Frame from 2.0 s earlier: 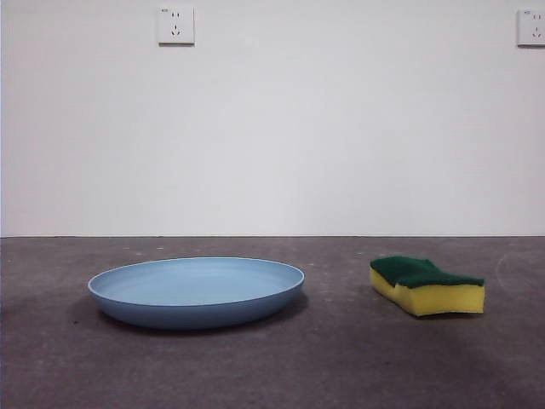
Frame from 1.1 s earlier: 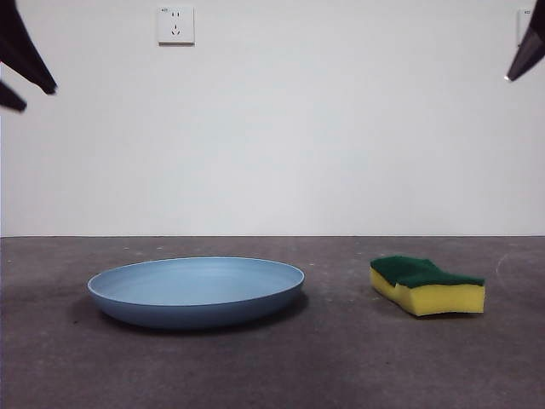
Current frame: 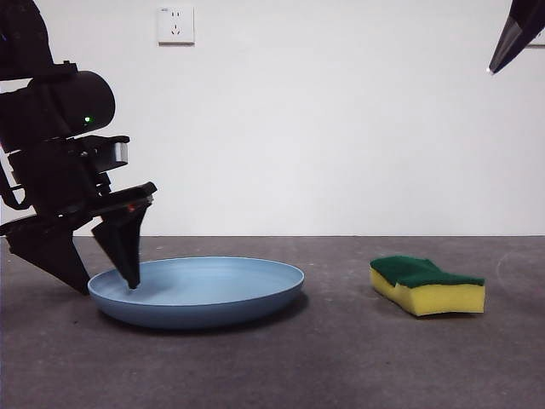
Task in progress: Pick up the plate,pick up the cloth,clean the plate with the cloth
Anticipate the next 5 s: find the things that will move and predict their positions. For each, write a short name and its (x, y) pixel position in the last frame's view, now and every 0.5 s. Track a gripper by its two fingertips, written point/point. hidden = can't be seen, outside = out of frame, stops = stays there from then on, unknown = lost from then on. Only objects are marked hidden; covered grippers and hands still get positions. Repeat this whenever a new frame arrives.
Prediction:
blue plate: (196, 292) (196, 260) (182, 203) (186, 202) (192, 201) (242, 196) (279, 213) (279, 208) (289, 184) (279, 193) (257, 209)
green and yellow sponge: (426, 286) (426, 286) (426, 286) (425, 284) (422, 273) (317, 105) (270, 183) (337, 205) (271, 179) (326, 198) (334, 186)
left gripper: (134, 286)/(88, 293) (127, 233)/(118, 237) (111, 177)/(103, 181) (116, 177)/(108, 180) (122, 174)/(114, 178) (164, 169)/(156, 173) (194, 175)/(186, 180) (194, 169)/(186, 174) (196, 156)/(188, 161) (188, 164)/(180, 169) (169, 181)/(161, 185)
right gripper: (489, 71)/(493, 73) (458, 106)/(542, 117) (381, 221)/(460, 231) (397, 280)/(455, 275) (422, 266)/(432, 264) (317, 91)/(327, 96) (270, 171)/(279, 174) (335, 197)/(344, 197) (260, 170)/(270, 172) (320, 192)/(330, 192) (331, 182)/(341, 181)

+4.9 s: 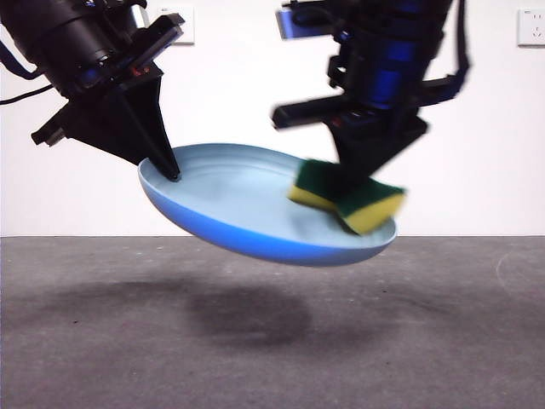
blue plate: (267, 204) (218, 229) (196, 263) (199, 286) stops
green and yellow sponge: (346, 195) (288, 150) (307, 88) (368, 80) (399, 200) (418, 274) (406, 280) (395, 276) (391, 275) stops
left gripper: (175, 178)/(168, 182) (142, 192)/(135, 196) (128, 235)/(120, 238) (148, 249)/(100, 249) (171, 118)/(102, 122) (160, 67)/(89, 74) (150, 73)/(79, 79) (133, 80)/(78, 82) (67, 89)/(52, 91) (19, 92)/(16, 95) (14, 110)/(10, 114)
right gripper: (343, 192)/(353, 190) (285, 143)/(295, 145) (305, 79)/(315, 81) (367, 69)/(377, 70) (397, 192)/(407, 191) (401, 269)/(437, 265) (385, 284)/(460, 280) (385, 228)/(457, 229) (376, 126)/(396, 129) (390, 100)/(394, 105) (400, 109)/(404, 115)

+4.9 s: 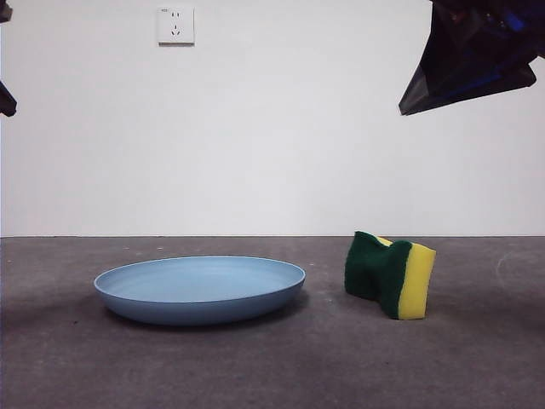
right gripper: (399, 109)/(404, 115) (401, 109)/(404, 115) (401, 109)/(404, 115) (401, 109)/(404, 115) (401, 109)/(404, 115) (401, 109)/(404, 115) (429, 82)/(434, 88) outside outside outside outside

